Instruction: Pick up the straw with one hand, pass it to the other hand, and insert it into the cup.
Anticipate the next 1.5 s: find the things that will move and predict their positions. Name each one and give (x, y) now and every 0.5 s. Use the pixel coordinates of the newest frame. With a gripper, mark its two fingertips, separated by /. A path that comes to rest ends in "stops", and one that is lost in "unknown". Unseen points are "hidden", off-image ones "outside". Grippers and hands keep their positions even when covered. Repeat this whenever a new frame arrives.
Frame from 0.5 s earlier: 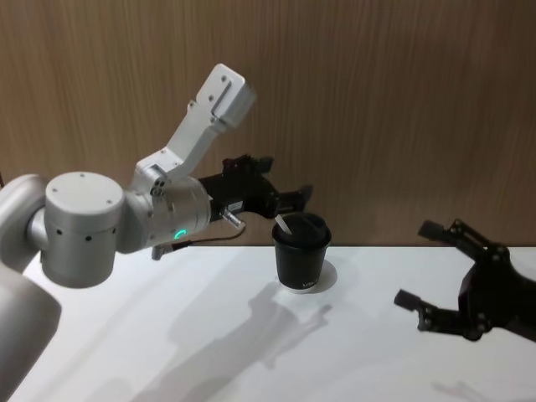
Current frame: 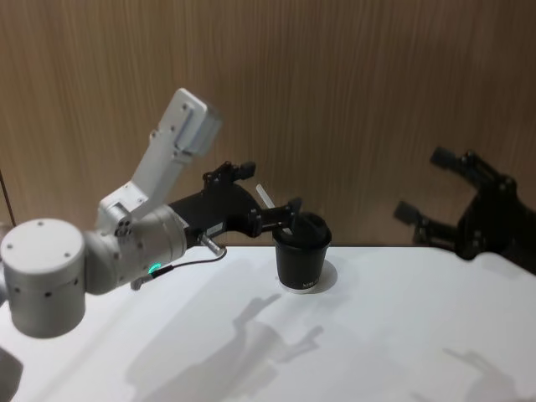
robot's left gripper: (254, 165)/(299, 201) (249, 167)/(295, 206) (260, 168)/(307, 211) (266, 171)/(313, 216)
robot's right gripper: (400, 202)/(437, 149) (396, 152)/(438, 113) (378, 161)/(420, 128) (366, 170)/(408, 140)

